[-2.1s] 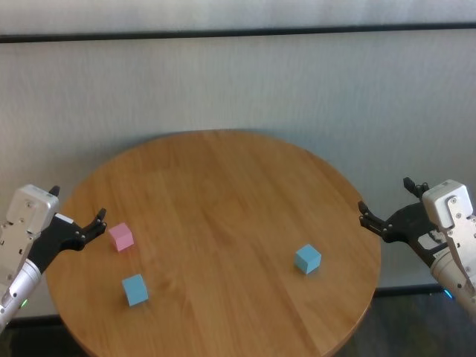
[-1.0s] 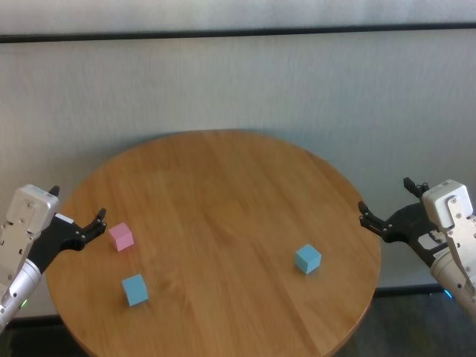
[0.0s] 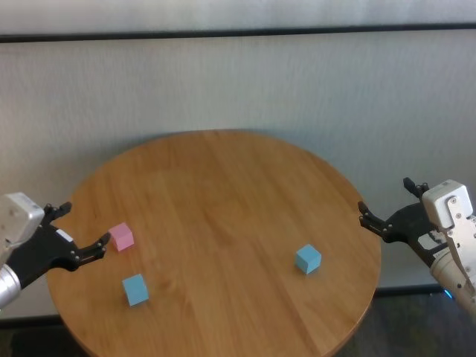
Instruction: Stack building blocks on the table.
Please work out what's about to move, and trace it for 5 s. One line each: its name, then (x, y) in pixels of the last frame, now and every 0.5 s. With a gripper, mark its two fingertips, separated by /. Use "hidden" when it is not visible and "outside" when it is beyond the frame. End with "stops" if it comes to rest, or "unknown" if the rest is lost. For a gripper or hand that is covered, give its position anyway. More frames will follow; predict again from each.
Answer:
robot's left gripper: (76, 200)/(113, 229) (90, 221)/(119, 254) (109, 238)/(131, 271) (121, 253)/(139, 287) (127, 258)/(144, 292) (132, 261)/(149, 295) (135, 266)/(151, 300) (136, 269)/(152, 302) (136, 270)/(152, 302) (138, 272)/(151, 299) (140, 276)/(149, 292)

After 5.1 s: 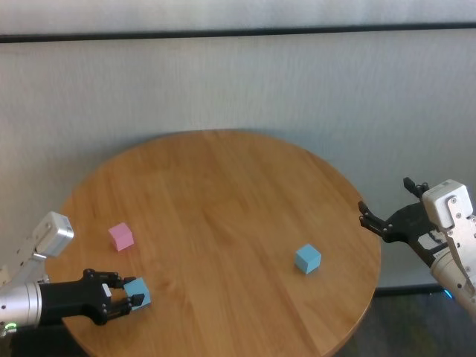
light blue cube: (137, 293) (158, 274) (180, 255) (194, 264) (198, 271) (200, 275) (202, 280) (202, 282) stops
robot's left gripper: (141, 275)/(148, 290) (147, 259)/(154, 273) (176, 242)/(183, 257) (199, 247)/(205, 262) (205, 259)/(210, 274) (209, 265)/(213, 280) (208, 264)/(214, 280) (207, 258)/(216, 284) (195, 227)/(211, 259) (149, 165)/(179, 188) (104, 143)/(142, 156)

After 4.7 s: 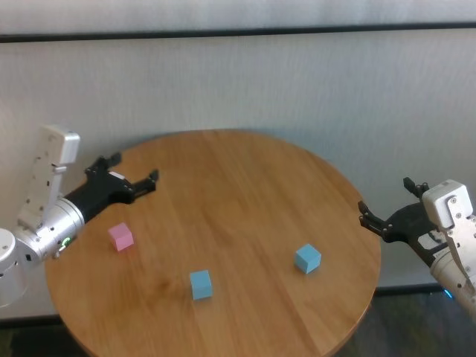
robot's left gripper: (125, 151)/(160, 168) (98, 141)/(137, 154) (100, 142)/(139, 155) stops
robot's right gripper: (361, 201)/(402, 180) (357, 202)/(398, 181) (324, 213)/(363, 191) (291, 244)/(327, 221) (294, 261)/(329, 238) (295, 263)/(330, 241) (291, 262)/(325, 242) (287, 266)/(320, 246) (287, 265)/(319, 246) (291, 262)/(315, 248) (296, 259)/(310, 251)

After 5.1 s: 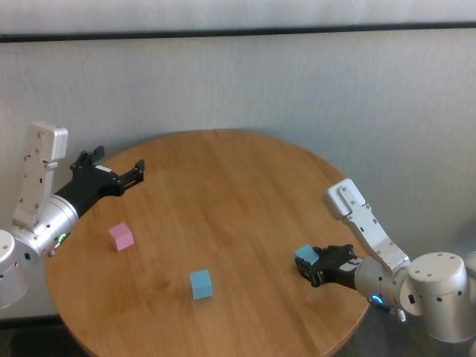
light blue cube: (306, 259) (295, 251) (256, 246) (223, 258) (210, 271) (204, 268) (203, 270) stops
robot's right gripper: (296, 259)/(310, 250) (285, 251)/(297, 242) (251, 251)/(260, 238) (221, 264)/(227, 248) (205, 274)/(211, 259) (199, 276)/(204, 261) (197, 276)/(202, 261) (195, 277)/(200, 262) (195, 277)/(200, 262) (194, 280)/(200, 260) (192, 286)/(202, 254)

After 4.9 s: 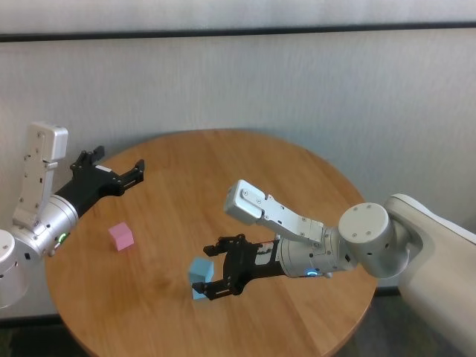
robot's left gripper: (102, 142)/(141, 156) (102, 142)/(141, 156) (102, 142)/(141, 156) (99, 146)/(137, 160) (99, 164)/(135, 181) (115, 195)/(146, 216) (116, 211)/(145, 233) (113, 213)/(141, 235) (109, 209)/(137, 231) (108, 208)/(136, 230) (111, 212)/(138, 234)
robot's right gripper: (192, 285)/(202, 255) (193, 276)/(208, 237) (218, 229)/(241, 195) (243, 211)/(271, 181) (241, 211)/(268, 181) stops

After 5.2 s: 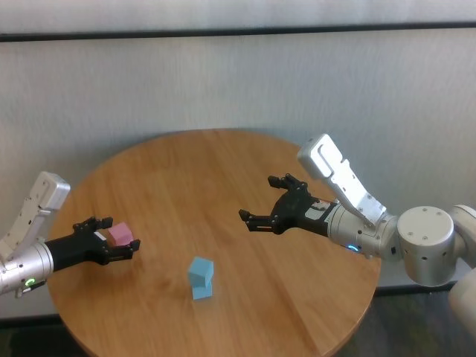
pink cube: (121, 237) (121, 237) (121, 237) (120, 235) (126, 216) (142, 208) (156, 217) (176, 228) (185, 244) (191, 251) (196, 253)
robot's left gripper: (112, 214)/(139, 235) (114, 216)/(139, 236) (117, 217)/(135, 232) (121, 218)/(132, 227) (127, 202)/(137, 211) (143, 190)/(152, 202) (163, 198)/(168, 212) (185, 210)/(189, 224) (196, 225)/(200, 239) (201, 232)/(204, 246) (206, 236)/(210, 251)

